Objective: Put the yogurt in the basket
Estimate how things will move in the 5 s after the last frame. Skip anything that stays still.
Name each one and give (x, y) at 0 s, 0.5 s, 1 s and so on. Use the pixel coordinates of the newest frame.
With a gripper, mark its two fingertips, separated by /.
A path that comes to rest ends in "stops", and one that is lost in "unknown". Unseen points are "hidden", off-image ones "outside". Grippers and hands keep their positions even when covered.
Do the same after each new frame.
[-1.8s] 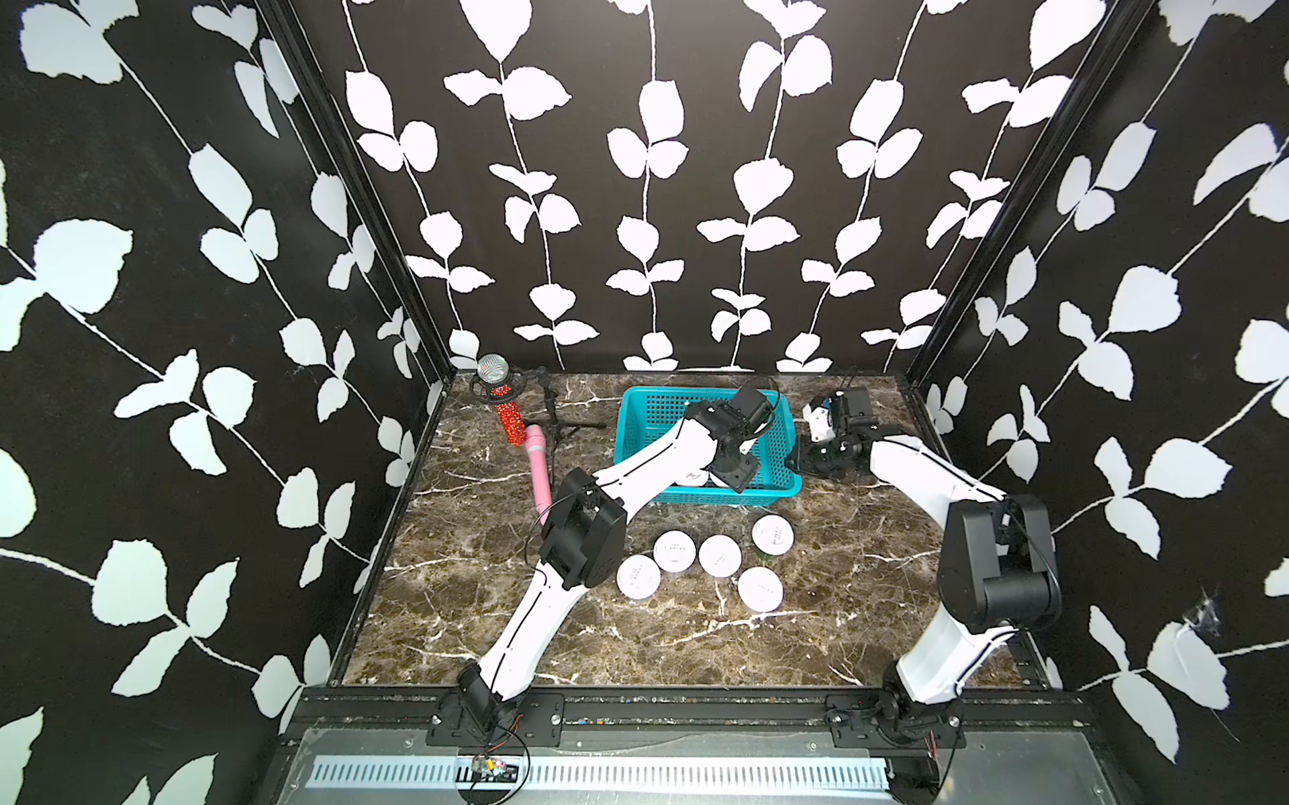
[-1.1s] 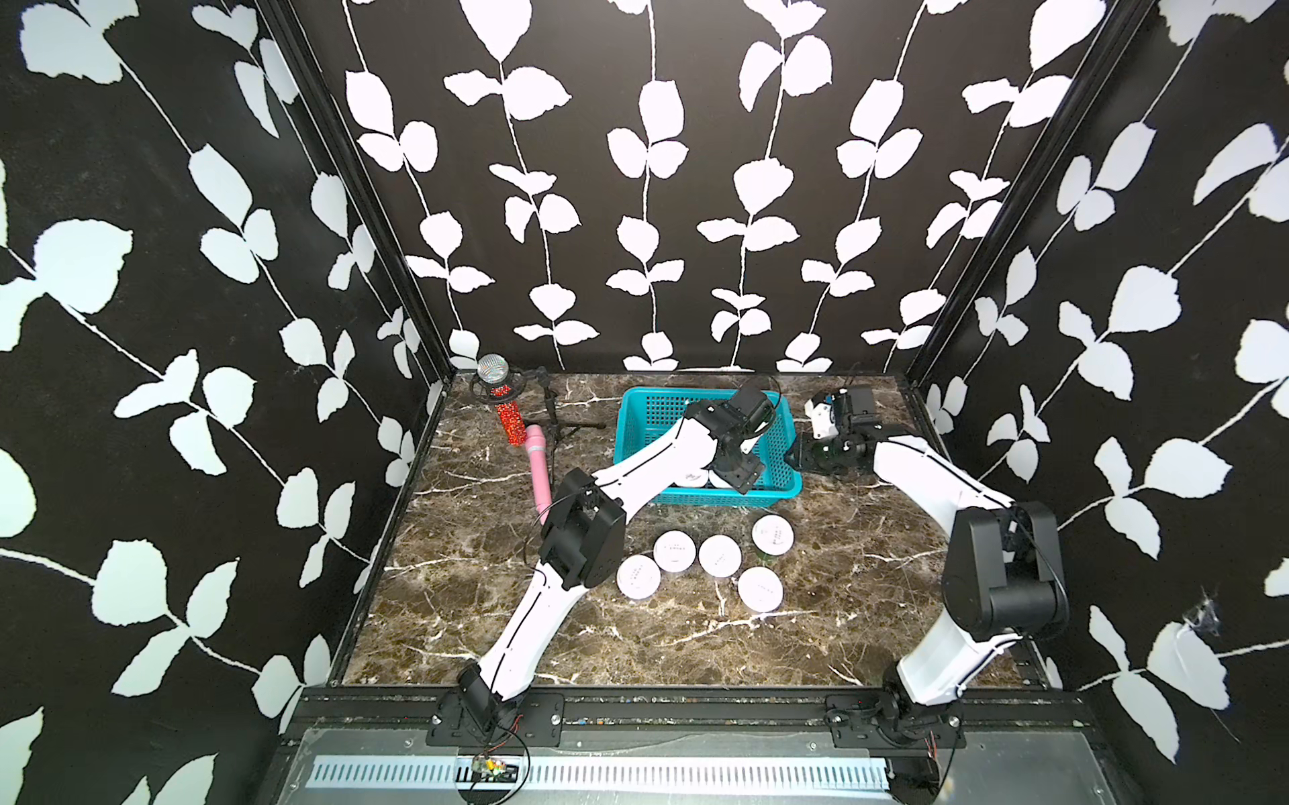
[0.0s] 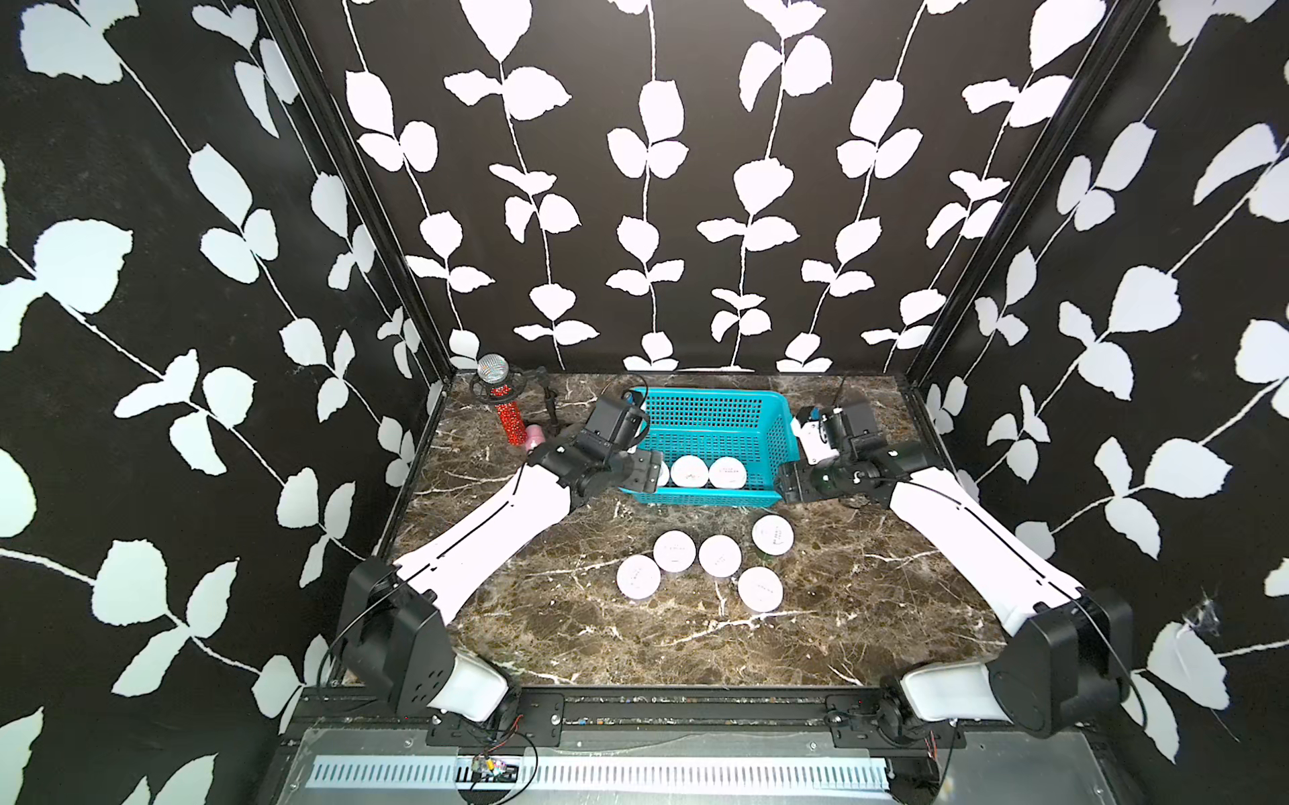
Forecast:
robot's right gripper: (774, 485)/(809, 481) (763, 512)/(799, 503) (759, 523)/(795, 511) (756, 528)/(791, 516) (756, 531)/(789, 519) (757, 536)/(789, 525) (759, 539)/(787, 529) (759, 539)/(786, 529) (761, 537)/(787, 528) (762, 534)/(789, 526) (748, 517)/(773, 509)

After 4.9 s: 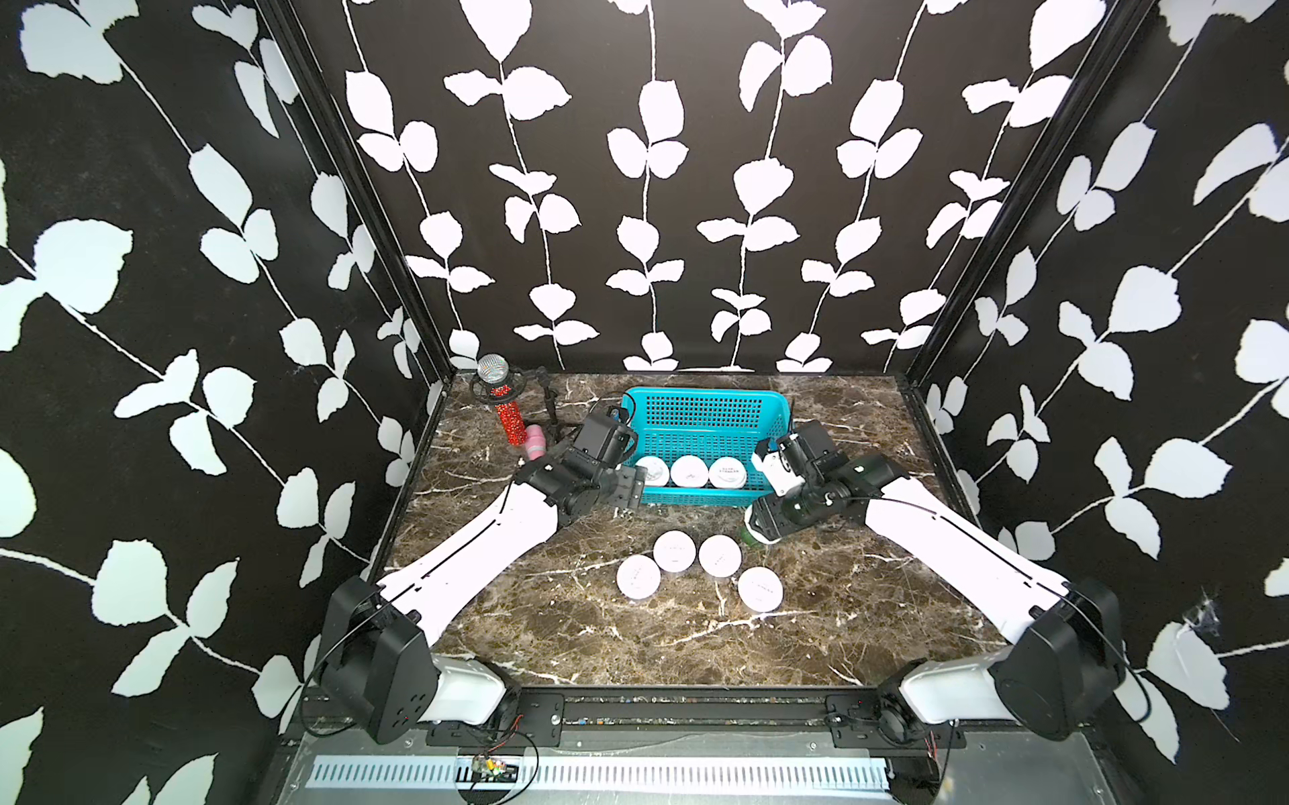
green yogurt cup with white lid: (761, 523) (751, 473) (765, 448) (767, 451) (767, 460) (765, 467) stops
robot's left gripper: (593, 469)/(635, 479) (594, 470)/(636, 480) (594, 470)/(636, 480) (594, 470)/(636, 480) (594, 470)/(636, 480) (595, 470)/(636, 480) (595, 469)/(637, 480) (595, 469)/(637, 480) (594, 470)/(637, 481) (594, 473)/(636, 484) (602, 500)/(644, 515)
robot's right gripper: (752, 525)/(777, 516) (747, 473)/(772, 468) (757, 446)/(784, 443) (754, 450)/(780, 445) (754, 461)/(780, 455) (752, 466)/(778, 460) (754, 474)/(780, 468) (754, 479)/(779, 473) (751, 478)/(781, 471) (752, 468)/(784, 462) (760, 465)/(794, 461)

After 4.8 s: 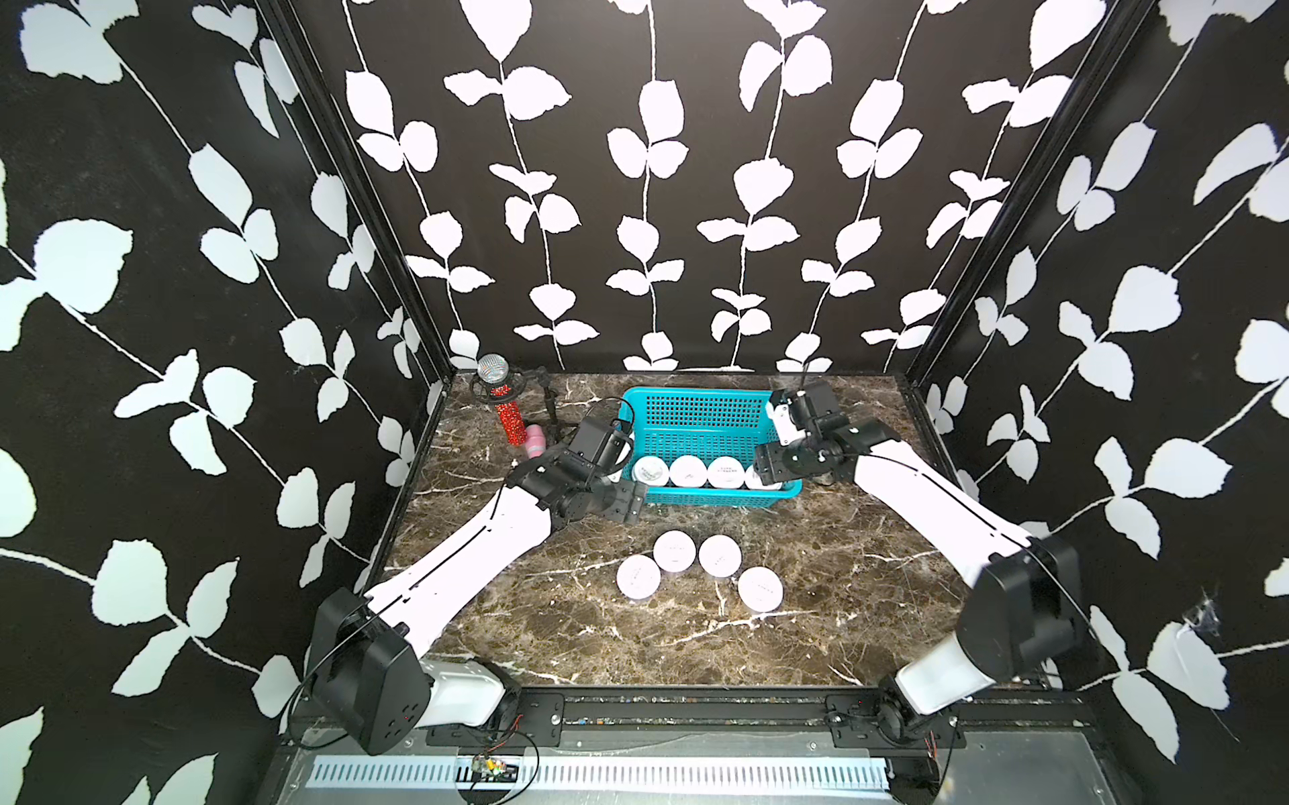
yogurt cup with white lid: (638, 576) (638, 576) (638, 576) (638, 576) (638, 576) (638, 576) (637, 574) (633, 569) (629, 564) (632, 535) (633, 498)
robot's left gripper: (597, 486)/(639, 499) (620, 529)/(661, 549) (616, 558)/(656, 578) (620, 562)/(656, 582) (624, 564)/(657, 583) (626, 564)/(656, 582) (625, 564)/(655, 583) (626, 565)/(653, 582) (614, 553)/(640, 570) (613, 506)/(641, 524) (609, 473)/(639, 492)
robot's right gripper: (755, 467)/(788, 462) (762, 473)/(797, 471) (764, 473)/(799, 470) (764, 476)/(799, 474) (764, 476)/(799, 473) (764, 477)/(799, 475) (764, 478)/(800, 476) (765, 478)/(800, 476) (765, 478)/(800, 475) (780, 473)/(813, 473) (782, 451)/(806, 452)

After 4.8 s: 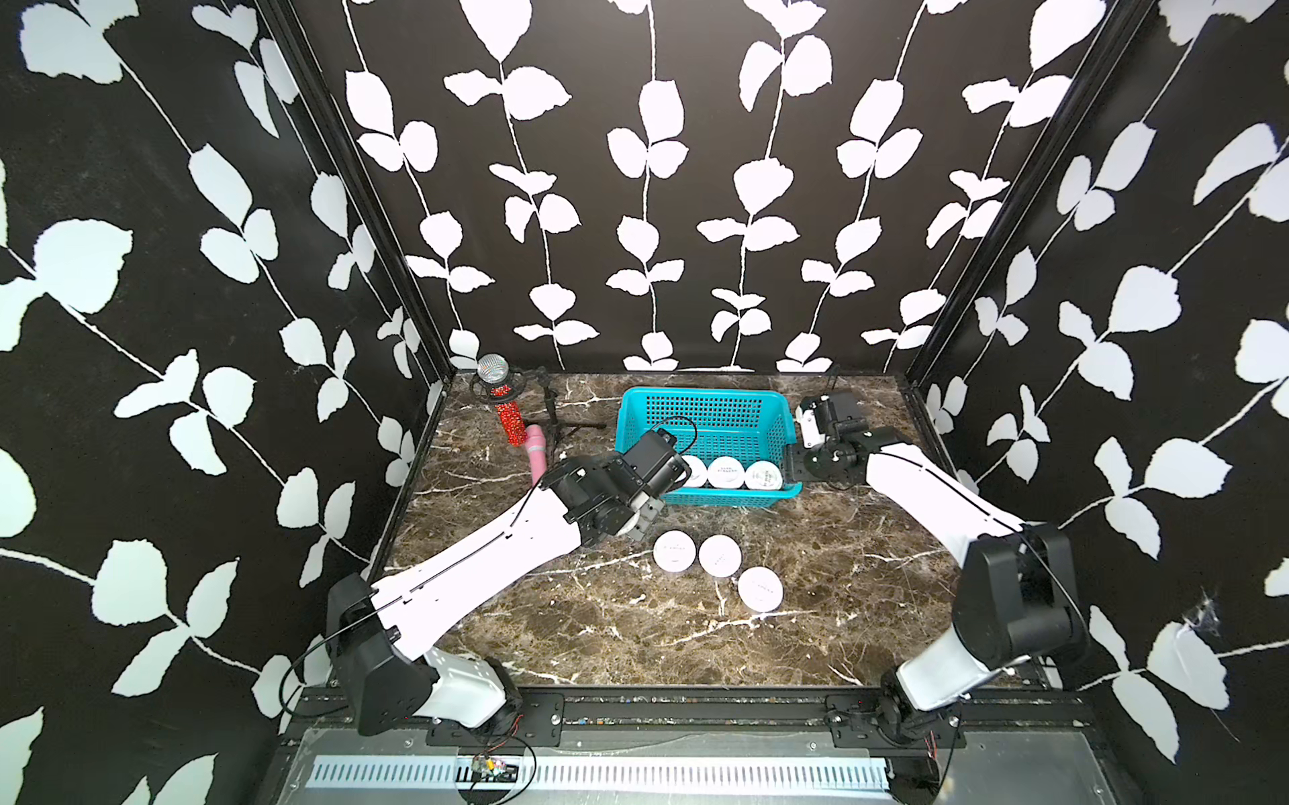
yogurt cup with white lid: (634, 517) (636, 478) (651, 445) (652, 427) stops
robot's left gripper: (612, 487)/(642, 506) (614, 455)/(644, 472) (629, 427)/(658, 442) (637, 418)/(665, 431) (637, 412)/(664, 423) (639, 421)/(665, 430) (637, 427)/(662, 436) (635, 425)/(663, 435) (634, 416)/(668, 429) (629, 411)/(666, 423) (596, 443)/(638, 453)
robot's right gripper: (781, 467)/(810, 467) (782, 440)/(803, 440) (783, 443)/(793, 444) (783, 445)/(791, 445) (782, 445)/(791, 446) (782, 446)/(791, 447) (782, 446)/(791, 447) (782, 446)/(791, 447) (780, 448)/(793, 449) (778, 440)/(806, 441) (778, 455)/(808, 452)

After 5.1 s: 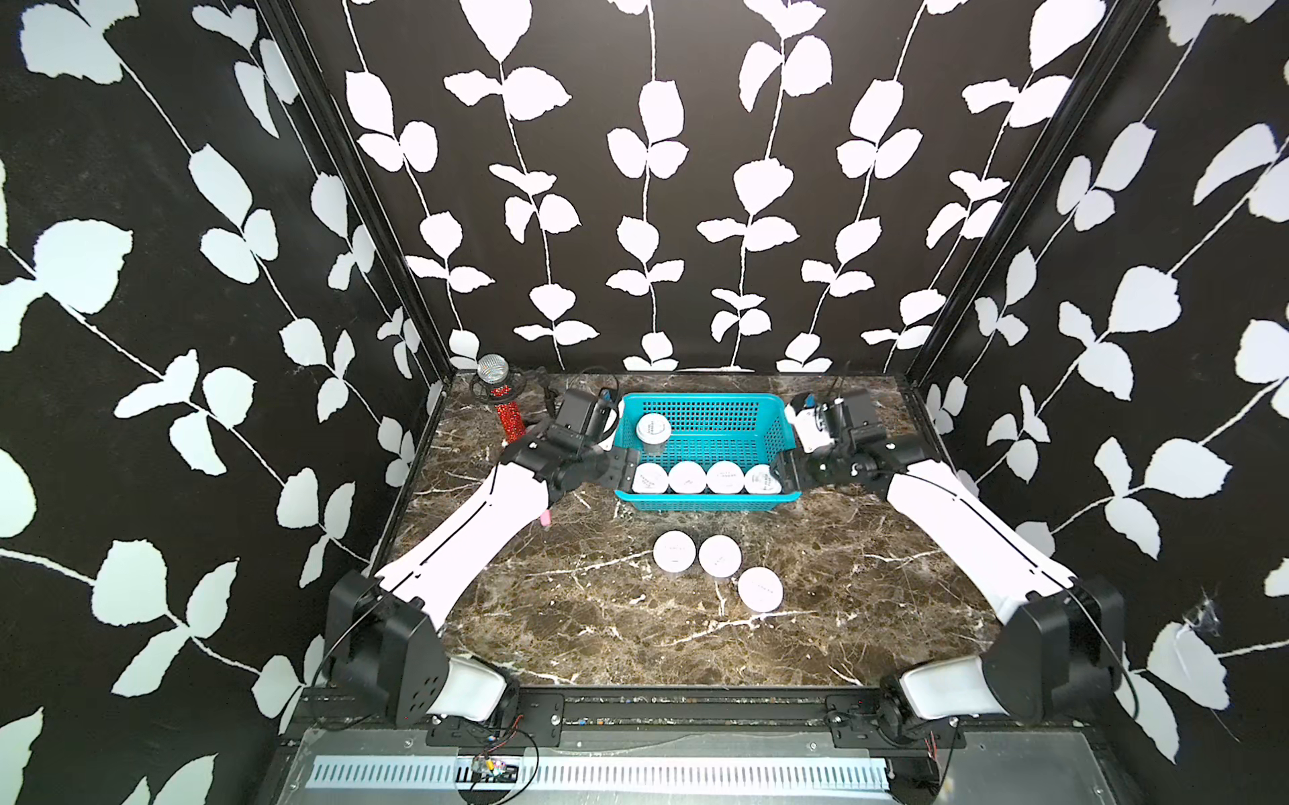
yogurt cup with white lid: (759, 588) (759, 588) (759, 588) (759, 588) (759, 588) (759, 588) (759, 587) (758, 581) (749, 560) (736, 507) (741, 448)
robot's right gripper: (770, 470)/(801, 464) (742, 535)/(773, 517) (743, 579)/(775, 551) (743, 598)/(774, 569) (743, 598)/(773, 573) (745, 598)/(771, 576) (747, 596)/(770, 576) (749, 589)/(771, 569) (744, 568)/(766, 550) (728, 508)/(748, 494) (737, 444)/(760, 438)

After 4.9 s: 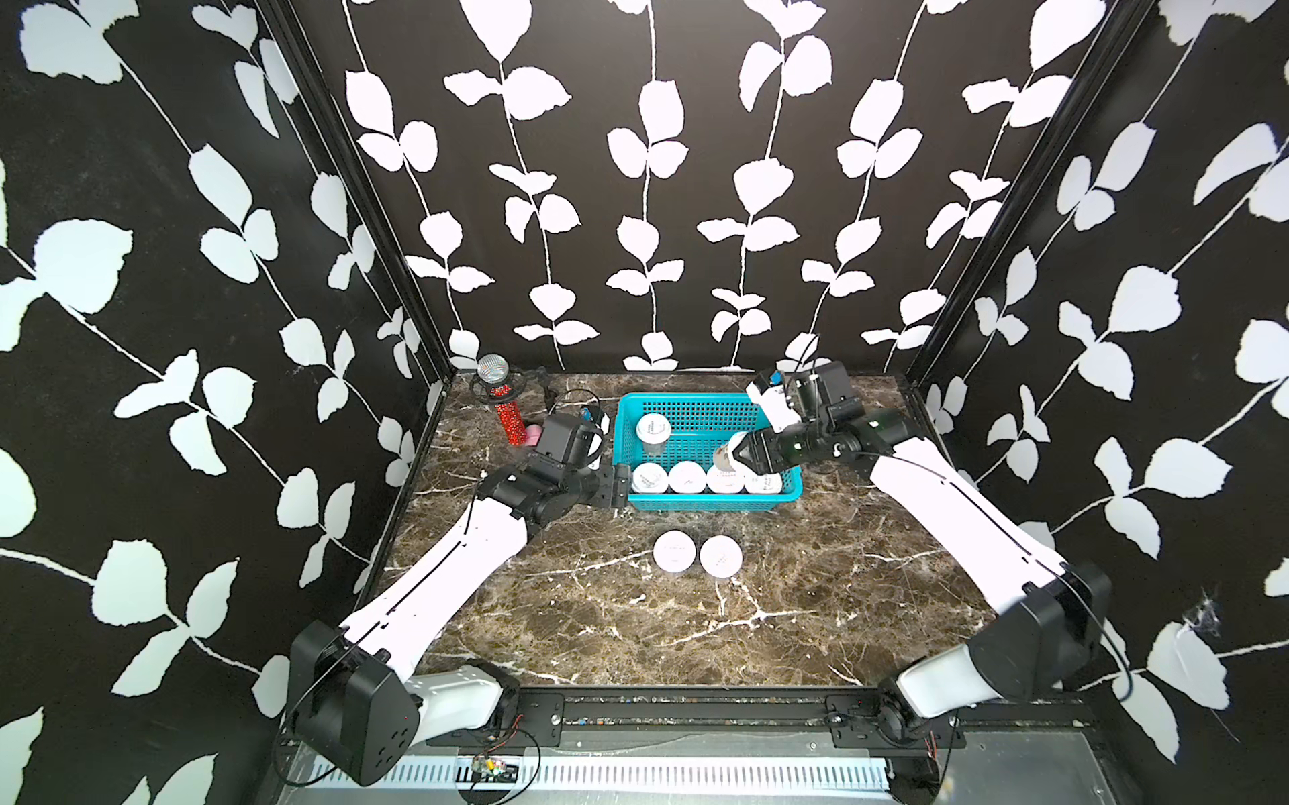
yogurt cup with white lid: (739, 455) (745, 431) (735, 424) (708, 425) (696, 431) stops
robot's left gripper: (585, 473)/(628, 478) (585, 472)/(628, 478) (586, 472)/(629, 478) (587, 473)/(630, 478) (588, 473)/(630, 478) (588, 473)/(631, 478) (588, 473)/(631, 478) (588, 473)/(631, 478) (588, 473)/(631, 479) (596, 479)/(638, 485) (648, 516)/(687, 533)
robot's right gripper: (734, 455)/(757, 448) (740, 429)/(764, 425) (724, 419)/(748, 414) (694, 419)/(716, 413) (684, 429)/(706, 423) (684, 433)/(706, 428) (682, 434)/(706, 430) (677, 431)/(705, 427) (675, 427)/(704, 423) (704, 402)/(734, 401) (763, 442)/(795, 446)

